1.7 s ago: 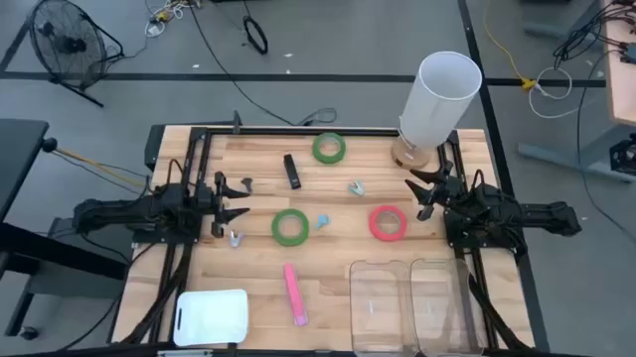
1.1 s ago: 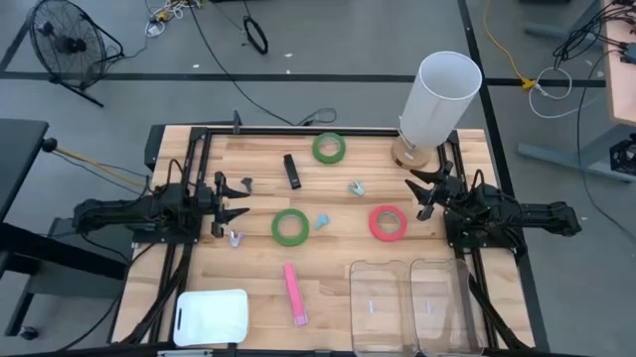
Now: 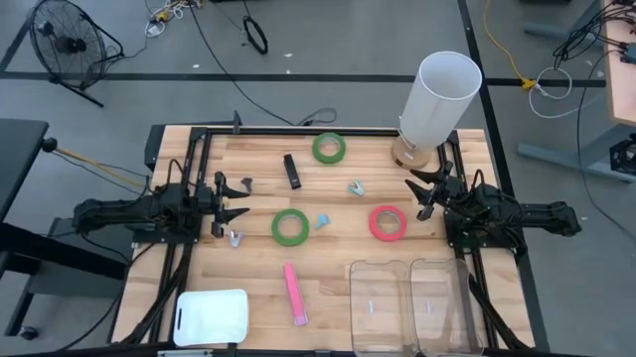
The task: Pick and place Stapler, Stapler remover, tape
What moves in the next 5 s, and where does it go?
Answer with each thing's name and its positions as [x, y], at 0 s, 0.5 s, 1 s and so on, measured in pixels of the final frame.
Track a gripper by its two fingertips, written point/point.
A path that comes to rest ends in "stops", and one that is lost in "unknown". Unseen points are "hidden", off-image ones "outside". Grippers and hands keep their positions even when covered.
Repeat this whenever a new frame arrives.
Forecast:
robot's right gripper: [404, 180]/[409, 171] [404, 180]/[409, 171] [408, 175]/[412, 167] [410, 167]/[414, 160] [381, 190]/[385, 181] [383, 209]/[386, 199] [387, 215]/[392, 202] [387, 212]/[393, 197] [384, 215]/[390, 200] [386, 212]/[387, 210] [380, 206]/[380, 202]

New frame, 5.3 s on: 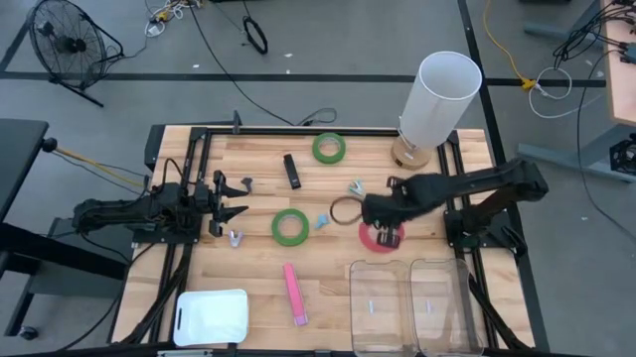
red tape roll: [382, 233] [378, 271] [375, 309] [376, 317] stops
robot's left gripper: [249, 194]/[248, 207] [249, 196]/[248, 207] [249, 209]/[245, 220] [249, 210]/[245, 221] [249, 210]/[245, 221] [249, 210]/[245, 221] [248, 208]/[243, 219] [249, 199]/[246, 211] stops
robot's right gripper: [382, 220]/[382, 216] [383, 287]/[384, 283] [376, 302]/[377, 298] [382, 298]/[382, 295] [382, 302]/[385, 287] [379, 281]/[384, 266] [354, 212]/[358, 201] [318, 164]/[323, 154] [322, 150]/[327, 140] [326, 146]/[332, 138] [315, 152]/[321, 142]

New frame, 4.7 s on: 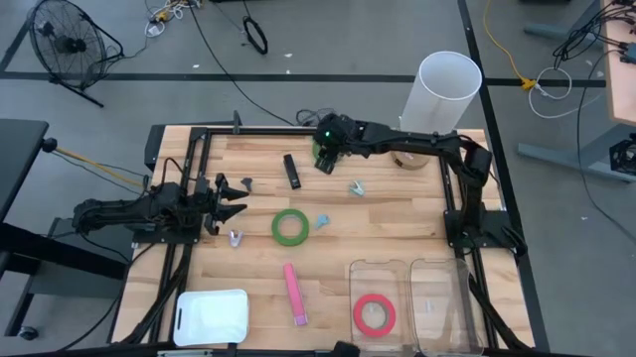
robot's left gripper: [249, 195]/[247, 206] [249, 194]/[247, 206] [248, 186]/[248, 197] stops
robot's right gripper: [320, 150]/[325, 141] [316, 145]/[322, 136] [325, 142]/[331, 134] [323, 148]/[326, 138] [318, 156]/[321, 146] [325, 164]/[327, 154] [322, 166]/[324, 156] [326, 165]/[328, 155] [327, 165]/[327, 155] [327, 169]/[326, 159] [330, 165]/[330, 155]

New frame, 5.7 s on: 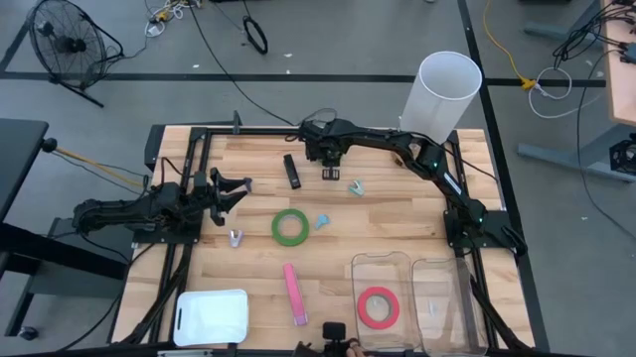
green tape roll: hidden [329, 148] [329, 148] [329, 148] [330, 148] [334, 150] [339, 153] [341, 161] stops
robot's right gripper: [331, 160]/[331, 156] [332, 156]/[332, 156] [330, 160]/[330, 158] [327, 163]/[330, 151] [323, 166]/[326, 153] [327, 161]/[328, 156] [338, 164]/[339, 161] [335, 174]/[335, 173] [335, 172]/[337, 166] [341, 177]/[342, 166] [341, 173]/[342, 170]

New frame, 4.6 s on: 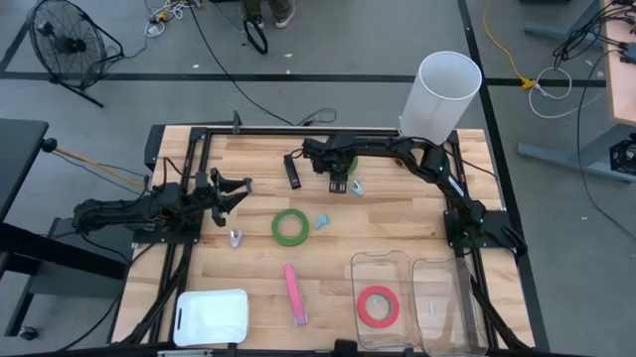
green tape roll: [341, 162] [342, 157] hidden [364, 226] [375, 272] [386, 298] [387, 304] [382, 315] stops
robot's left gripper: [247, 183]/[249, 193] [247, 183]/[249, 193] [247, 183]/[249, 193] [248, 184]/[248, 192] [249, 190]/[249, 198] [250, 192]/[249, 200] [250, 192]/[249, 200] [250, 192]/[249, 200] [250, 192]/[249, 200] [250, 192]/[249, 200] [241, 171]/[245, 178]
robot's right gripper: [342, 176]/[342, 169] [339, 170]/[340, 167] [341, 183]/[342, 179] [360, 238]/[361, 234] [377, 301]/[378, 296] [387, 322]/[388, 318] [382, 323]/[383, 319] [378, 326]/[381, 310] [364, 306]/[366, 294] [321, 261]/[323, 252] [308, 236]/[310, 227]

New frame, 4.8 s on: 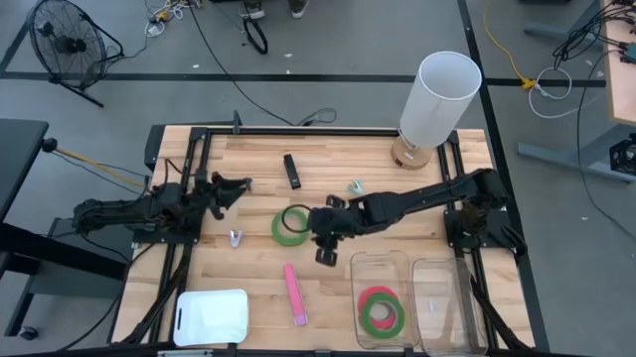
dark gray staple remover: [247, 184] [247, 184] [247, 184] [247, 184] [247, 184] [249, 184] [257, 196] [256, 228] [234, 273] [213, 311] [204, 323]
robot's left gripper: [246, 180]/[247, 187] [238, 177]/[244, 182] [239, 182]/[250, 188] [243, 184]/[256, 188] [241, 179]/[256, 182] [247, 182]/[251, 183] [261, 197]/[263, 197] [257, 223]/[258, 224] [228, 268]/[230, 270] [214, 314]/[215, 315] [205, 314]/[213, 322]
robot's right gripper: [312, 239]/[314, 231] [304, 231]/[305, 222] [300, 235]/[300, 226] stops

